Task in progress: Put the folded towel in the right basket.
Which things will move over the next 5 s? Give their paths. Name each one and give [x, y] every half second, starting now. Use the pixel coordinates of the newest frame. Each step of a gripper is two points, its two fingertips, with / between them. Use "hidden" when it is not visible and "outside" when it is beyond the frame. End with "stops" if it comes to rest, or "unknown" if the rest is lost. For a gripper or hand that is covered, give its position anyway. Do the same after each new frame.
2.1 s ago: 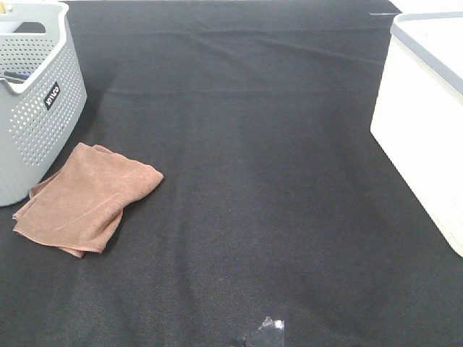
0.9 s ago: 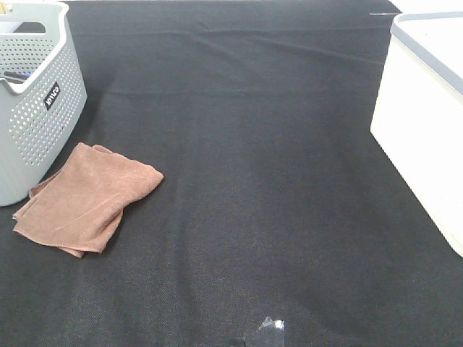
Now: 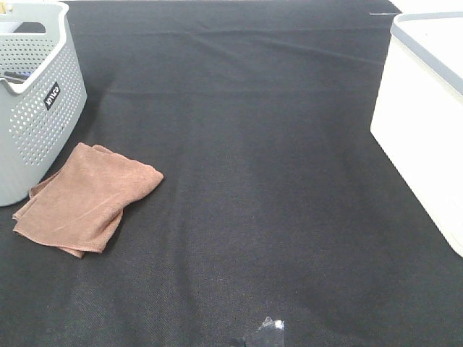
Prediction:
black robot gripper: outside outside outside outside outside [330, 57]/[402, 91] [185, 133]/[251, 160] [118, 170]/[175, 196] [102, 171]/[152, 200] [75, 169]/[121, 200] [77, 163]/[109, 186]

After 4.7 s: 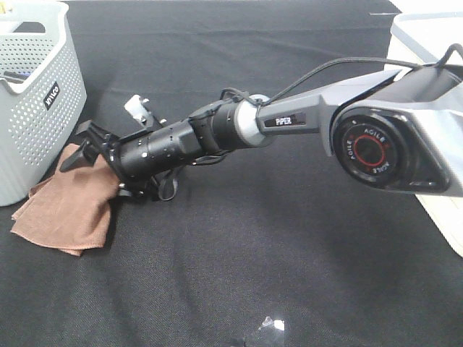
folded brown towel: [72, 202] [95, 188] [141, 168] [310, 57] hidden hidden hidden hidden hidden hidden hidden
black robot gripper: [61, 170]/[105, 200] [90, 158]/[112, 174] [135, 140]/[139, 143] outside outside outside outside outside outside outside outside

